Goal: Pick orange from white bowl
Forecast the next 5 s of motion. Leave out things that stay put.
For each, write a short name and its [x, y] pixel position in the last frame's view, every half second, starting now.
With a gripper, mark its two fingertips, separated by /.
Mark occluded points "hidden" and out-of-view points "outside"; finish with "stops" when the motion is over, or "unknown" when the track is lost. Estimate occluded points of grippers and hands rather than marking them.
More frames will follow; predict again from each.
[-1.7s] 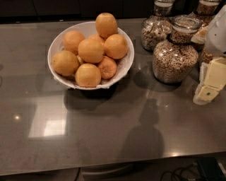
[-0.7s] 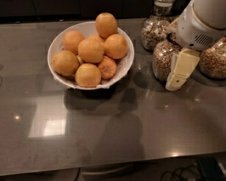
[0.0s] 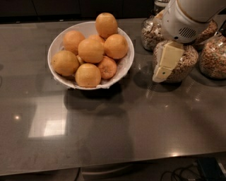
robot gripper: [157, 80]/[155, 19] [147, 71]/[148, 12] [136, 62]/[142, 5] [135, 61]/[142, 4] [130, 60]/[141, 3] [121, 51]/[140, 1] [117, 44]/[138, 1] [113, 41]/[137, 2] [104, 39]/[132, 5] [96, 38]/[127, 7] [96, 37]/[127, 8]

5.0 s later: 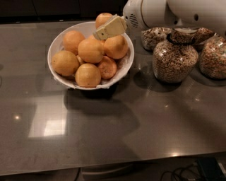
robot gripper: [96, 37]/[127, 8] [97, 34]/[127, 8] [97, 33]/[126, 7] [97, 32]/[124, 7] [97, 31]/[121, 7] [97, 32]/[119, 10] [96, 33]/[115, 13] [95, 32]/[111, 16] [96, 31]/[108, 18] stops

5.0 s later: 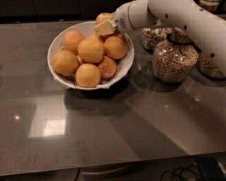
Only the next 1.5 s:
orange: [106, 25] [107, 23] [107, 19] [105, 15]
robot gripper: [96, 31]/[108, 18] [97, 28]/[109, 15] [97, 26]/[107, 11] [96, 23]/[106, 6]

